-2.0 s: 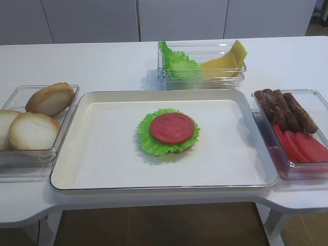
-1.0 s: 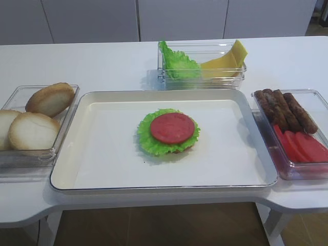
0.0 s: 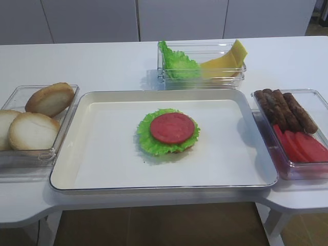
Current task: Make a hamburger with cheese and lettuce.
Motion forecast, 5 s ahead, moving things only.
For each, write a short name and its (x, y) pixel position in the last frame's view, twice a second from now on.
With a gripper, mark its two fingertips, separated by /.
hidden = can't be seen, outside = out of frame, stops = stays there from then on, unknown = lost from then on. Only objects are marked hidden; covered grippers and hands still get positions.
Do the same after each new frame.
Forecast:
robot's right gripper: outside (311, 32)/outside (254, 84)/(281, 79) (249, 105)/(270, 99) (251, 104)/(265, 99) (253, 105)/(267, 100) (256, 106)/(266, 102) (258, 106)/(265, 102) stops

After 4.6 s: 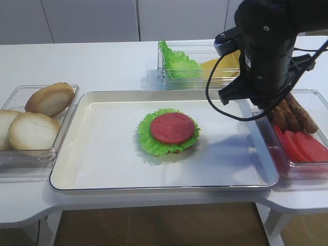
robot's right gripper: (259, 105)/(265, 102) (259, 103)/(265, 101) (264, 91)/(268, 90) (268, 84)/(270, 83) (250, 94)/(274, 85) (248, 95)/(263, 89) (248, 100)/(263, 93) (250, 102)/(264, 95) (256, 100)/(263, 96) (256, 100)/(263, 96) (257, 96)/(263, 93)

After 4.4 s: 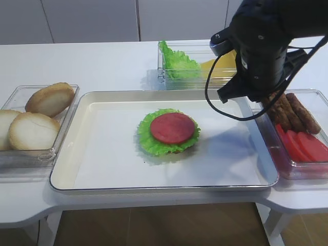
brown meat patty: (268, 108) (268, 105) (268, 103) (269, 100) (271, 94) (275, 88) (278, 83) (280, 81) (256, 82) (224, 85) (204, 84)
robot's right gripper: (256, 100)/(262, 96) (256, 98)/(263, 95) (257, 91)/(264, 88) (259, 82)/(266, 79) (263, 73)/(270, 70) (267, 69)/(274, 66) (270, 62)/(278, 60) (274, 57)/(281, 54) (252, 67)/(260, 64) (214, 65)/(221, 61) (192, 68)/(198, 64)

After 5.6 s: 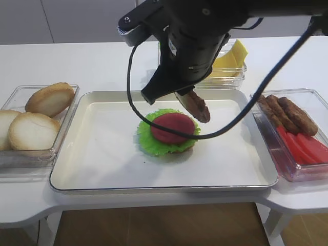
brown meat patty: (192, 103) (191, 101) (189, 99) (188, 104) (188, 108) (186, 110) (185, 114) (180, 122) (178, 124) stops
robot's right gripper: (177, 89)/(182, 85) (173, 82)/(178, 78) (174, 85)/(179, 81) (172, 88)/(177, 83) (172, 95)/(177, 91) (170, 97)/(174, 93) (165, 102)/(174, 93) (153, 111)/(164, 103) (154, 114)/(170, 103) (154, 122)/(175, 106) (168, 117)/(189, 105)

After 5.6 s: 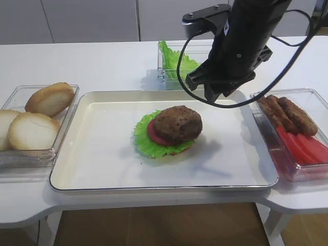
brown meat patty: (178, 124) (178, 124) (176, 125) (173, 126) (171, 126) stops
bottom bun with lettuce and tomato slice: (166, 134) (166, 134) (164, 134) (161, 135) (159, 136) stops
robot's right gripper: (208, 99)/(221, 94) (204, 111)/(215, 106) (202, 116)/(213, 112) (194, 120)/(205, 117) (199, 117)/(210, 113) (230, 92)/(242, 89) (290, 84)/(304, 82) outside outside outside outside

